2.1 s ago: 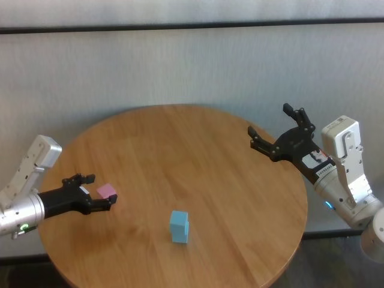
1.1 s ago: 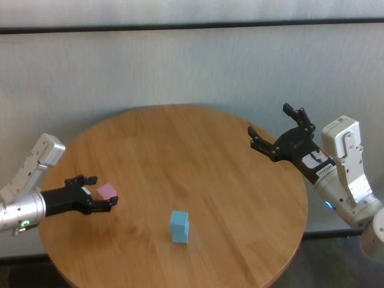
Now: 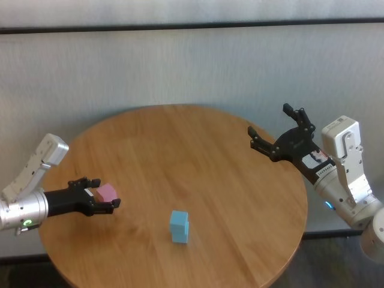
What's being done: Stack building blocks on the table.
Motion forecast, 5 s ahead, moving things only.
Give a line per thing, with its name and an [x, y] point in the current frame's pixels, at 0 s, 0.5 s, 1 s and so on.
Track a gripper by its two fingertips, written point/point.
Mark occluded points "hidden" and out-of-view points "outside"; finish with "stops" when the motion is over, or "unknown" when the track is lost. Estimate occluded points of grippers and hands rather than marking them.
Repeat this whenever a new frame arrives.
pink cube: [107, 193] [107, 193] [107, 193] [108, 194] [108, 195] [109, 193] [120, 184] [142, 180] [166, 194] [179, 212] [182, 217]
robot's left gripper: [102, 177]/[121, 197] [102, 178]/[121, 197] [102, 178]/[121, 197] [104, 179]/[120, 195] [107, 182]/[117, 192] [109, 181]/[117, 189] [119, 170]/[127, 179] [142, 163]/[149, 175] [169, 176]/[174, 189] [185, 196]/[189, 209] [190, 202]/[194, 215]

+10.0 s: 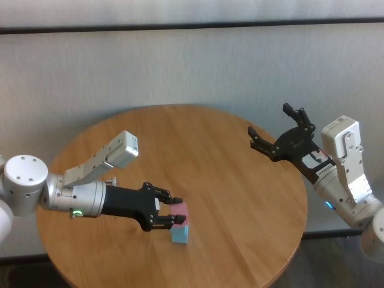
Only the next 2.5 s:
robot's left gripper: [188, 198]/[191, 214] [188, 194]/[192, 219] [187, 177]/[195, 210] [160, 129]/[179, 160] [126, 120]/[152, 146] [112, 128]/[140, 150]

